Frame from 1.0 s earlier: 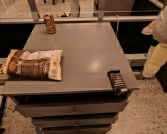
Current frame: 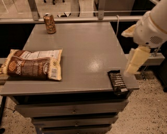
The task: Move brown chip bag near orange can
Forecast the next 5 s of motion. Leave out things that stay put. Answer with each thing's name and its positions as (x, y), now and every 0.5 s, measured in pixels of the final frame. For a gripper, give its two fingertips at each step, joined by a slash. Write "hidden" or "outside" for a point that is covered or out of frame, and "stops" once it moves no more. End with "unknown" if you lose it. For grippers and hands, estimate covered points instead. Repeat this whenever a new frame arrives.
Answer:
brown chip bag: (31, 65) (31, 65) (31, 65) (31, 65) (31, 65) (32, 64) (34, 62) (41, 57) (47, 49) (52, 48) (64, 43)
robot gripper: (122, 35)/(126, 75) (94, 39)/(98, 77) (66, 43)/(71, 80) (44, 48)/(48, 80) (35, 55)/(37, 72) (38, 58)/(39, 68) (43, 60)/(44, 64) (46, 48)/(47, 51) (47, 33)/(48, 37) (52, 33)/(52, 37) (65, 28)/(65, 32)

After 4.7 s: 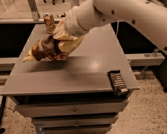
brown chip bag: (54, 48) (70, 40) (86, 32) (86, 28) (81, 24) (74, 22) (70, 22) (68, 25) stops
robot gripper: (53, 33)/(54, 37) (71, 26)/(71, 30) (89, 19)/(89, 23) (88, 15)/(88, 19) (84, 11)/(83, 14) (77, 10)/(76, 13) (73, 10)/(73, 14) (72, 14)/(71, 17) (72, 15)/(71, 22) (76, 13)/(74, 31) (86, 8)/(81, 41)

